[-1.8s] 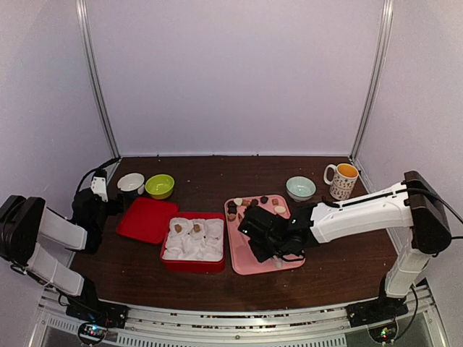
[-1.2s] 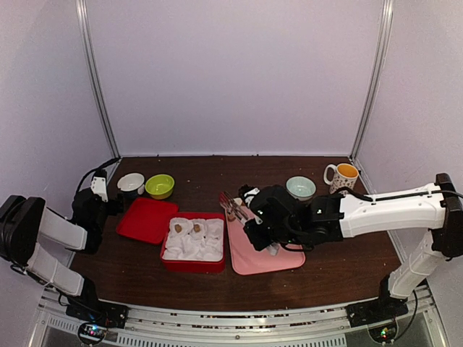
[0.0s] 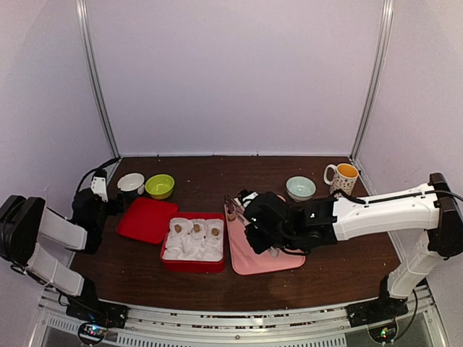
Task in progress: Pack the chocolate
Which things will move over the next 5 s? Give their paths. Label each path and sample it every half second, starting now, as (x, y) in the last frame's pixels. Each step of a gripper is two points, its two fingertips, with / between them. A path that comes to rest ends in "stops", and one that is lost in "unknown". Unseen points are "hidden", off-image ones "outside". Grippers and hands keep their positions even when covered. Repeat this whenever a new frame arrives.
metal tongs with white handle: (251, 226) (272, 233) (272, 236) (272, 240) (270, 239) (256, 233) (242, 238) (240, 239) (246, 235) (254, 230) (253, 227)
square tan chocolate: hidden hidden hidden hidden hidden (235, 213) (215, 226) (211, 249) stops
robot's right gripper: (248, 231)/(255, 227) (270, 237)/(279, 233) (270, 240)/(281, 236) (270, 244)/(280, 240) (270, 243)/(278, 240) (254, 240)/(261, 236) (237, 246)/(245, 241) (238, 248)/(248, 240) (242, 242)/(252, 235) (251, 238)/(261, 232) (265, 239)/(273, 233)

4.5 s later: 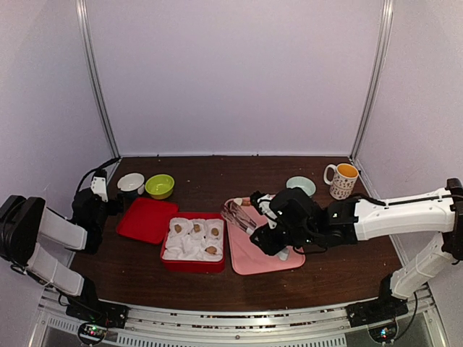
metal tongs with white handle: (255, 230) (253, 227) (252, 223) (248, 221) (236, 224) (234, 227) (233, 234) (230, 239) (228, 241) (226, 241) (224, 241)
robot's right gripper: (251, 239)/(261, 233) (265, 239)/(274, 233) (257, 225)/(263, 219) (244, 229)/(250, 225) (234, 229)/(241, 225) (230, 234)/(239, 231) (230, 241)/(240, 238) (228, 246)/(239, 243) (224, 242)/(236, 240) (222, 245)/(235, 245) (215, 241)/(229, 244)

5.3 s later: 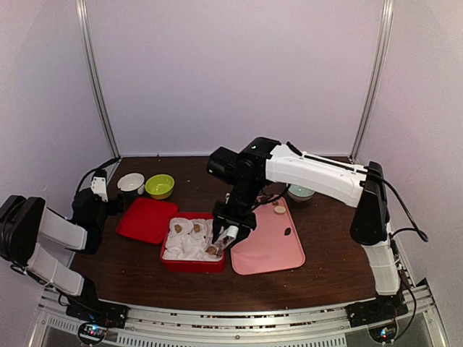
metal tongs with white handle: (222, 241) (222, 240) (222, 239) (222, 238) (222, 238) (223, 236) (219, 228) (201, 220) (213, 212) (213, 214) (210, 221)
square tan chocolate: (211, 250) (213, 250) (213, 250) (213, 249) (213, 248) (214, 246) (208, 238) (197, 233) stops
robot's right gripper: (215, 242)/(228, 247) (215, 238)/(228, 244) (215, 237)/(228, 243) (214, 238)/(226, 244) (215, 237)/(225, 243) (217, 236)/(226, 241) (214, 229)/(223, 234) (195, 219)/(203, 224) (204, 211)/(213, 217) (207, 214)/(217, 219) (204, 219)/(214, 225)

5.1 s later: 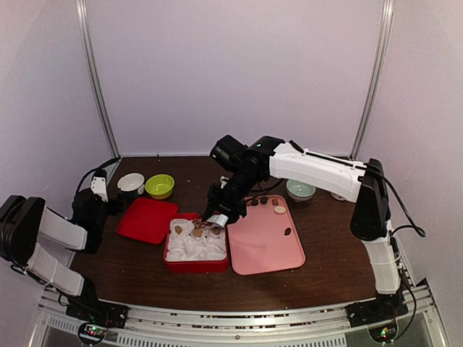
metal tongs with white handle: (209, 223) (208, 224) (207, 225) (207, 226) (206, 227) (205, 227) (207, 221) (207, 216) (193, 226) (198, 229) (200, 226)
light brown chocolate: (198, 226) (198, 226) (198, 226) (198, 226) (198, 226) (198, 227) (198, 221) (193, 216) (175, 226) (179, 232) (181, 244)
robot's right gripper: (204, 220)/(215, 225) (204, 219)/(214, 224) (204, 223)/(213, 227) (203, 224)/(213, 228) (202, 224)/(212, 228) (203, 224)/(210, 228) (207, 222)/(214, 225) (203, 216)/(209, 219) (189, 227)/(196, 230) (193, 231)/(200, 234) (195, 227)/(205, 232)

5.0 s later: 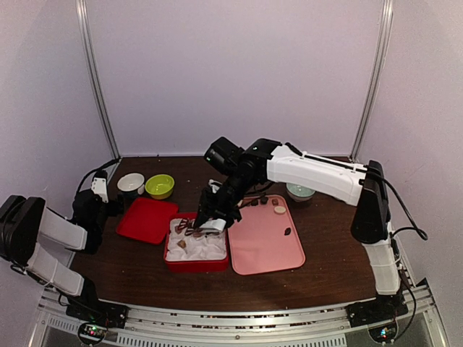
metal tongs with white handle: (200, 226) (247, 203) (255, 200) (277, 215) (292, 227) (294, 228) (293, 229) (289, 226) (288, 221) (283, 220) (280, 223)
oval dark chocolate: (287, 231) (287, 231) (287, 231) (287, 231) (287, 231) (287, 231) (286, 232) (280, 230) (274, 231) stops
robot's right gripper: (196, 227)/(206, 231) (241, 203)/(249, 207) (249, 199)/(258, 201) (273, 218)/(282, 218) (288, 232)/(298, 234) (289, 229)/(299, 233) (287, 232)/(297, 235) (286, 228)/(294, 229) (283, 219)/(294, 221) (279, 224)/(292, 225) (275, 227)/(287, 228)

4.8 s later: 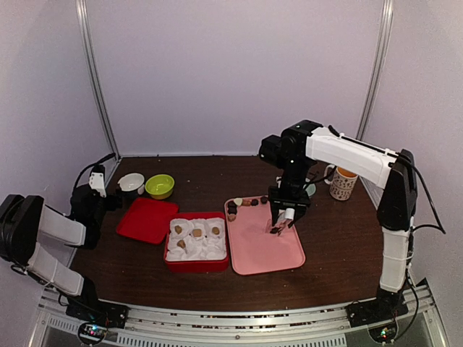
metal tongs with white handle: (281, 223) (279, 224) (279, 222) (274, 214) (265, 202) (265, 201) (268, 210) (270, 213) (271, 214) (274, 208) (274, 206)
oval dark chocolate: (274, 231) (271, 226) (261, 213) (258, 207) (258, 207) (258, 207) (261, 211) (264, 213) (264, 215) (265, 221) (265, 223)
robot's right gripper: (275, 224)/(288, 226) (274, 226)/(284, 227) (275, 226)/(283, 227) (273, 219)/(282, 219) (262, 203)/(272, 203) (262, 202)/(272, 202) (263, 213)/(273, 211) (264, 215)/(274, 212) (266, 215)/(273, 212) (271, 207)/(278, 205) (270, 224)/(281, 221)

